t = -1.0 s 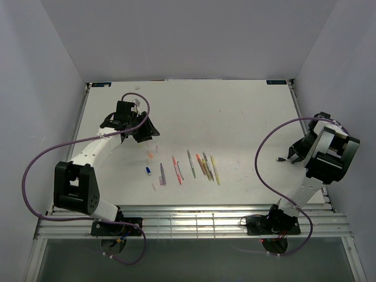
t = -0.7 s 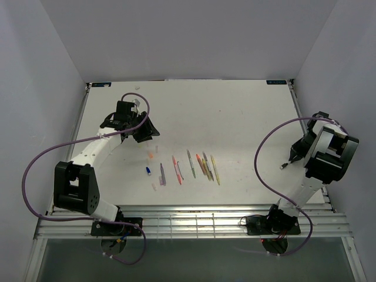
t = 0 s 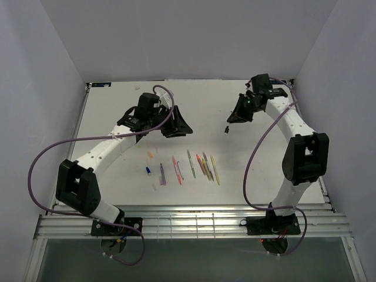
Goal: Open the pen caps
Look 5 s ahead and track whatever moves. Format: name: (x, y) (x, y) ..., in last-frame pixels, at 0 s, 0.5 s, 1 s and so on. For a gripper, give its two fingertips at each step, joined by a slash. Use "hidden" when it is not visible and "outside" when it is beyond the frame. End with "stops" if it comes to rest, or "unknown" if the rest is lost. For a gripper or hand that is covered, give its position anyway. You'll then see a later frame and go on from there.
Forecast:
white marker pen: (229, 122) (213, 133) (208, 136) (208, 137) (207, 138) (205, 140) (203, 139) (204, 110) (214, 114) (226, 148) (232, 165)
black pen cap: (227, 129) (212, 143) (207, 147) hidden hidden hidden hidden hidden hidden hidden hidden
robot's left gripper: (185, 134)/(192, 131) (201, 145)/(209, 142) (202, 150)/(212, 148) (204, 152)/(211, 150) (208, 151)/(210, 150) (207, 153)/(208, 153) (206, 154)/(208, 153) (204, 148)/(205, 148) (194, 156)/(195, 156) (166, 146)/(168, 145) (153, 145)/(155, 145)
robot's right gripper: (229, 121)/(230, 121) (209, 135)/(209, 135) (208, 135)/(208, 135) (207, 137)/(207, 137) (206, 138)/(206, 138) (203, 140)/(205, 142) (201, 144)/(202, 145) (195, 115)/(196, 115) (205, 117)/(206, 117) (225, 154)/(226, 154) (229, 168)/(230, 168)

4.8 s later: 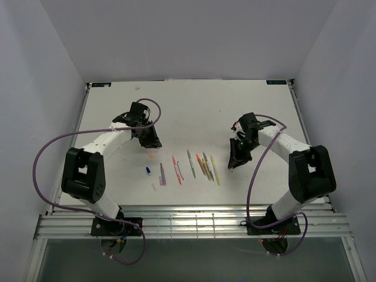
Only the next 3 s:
white marker pen: (232, 163) (231, 167) (230, 169) (223, 170) stops
robot's left gripper: (159, 146)/(161, 146) (144, 152)/(145, 151) (138, 158)/(140, 158) (138, 160)/(140, 160) (135, 162)/(143, 159) (133, 157)/(144, 153) (145, 156)/(158, 145)
robot's right gripper: (229, 167)/(230, 167) (228, 171)/(229, 171) (227, 173)/(228, 173) (226, 174)/(229, 174) (225, 171)/(229, 171) (223, 168)/(233, 167) (226, 176)/(242, 175)

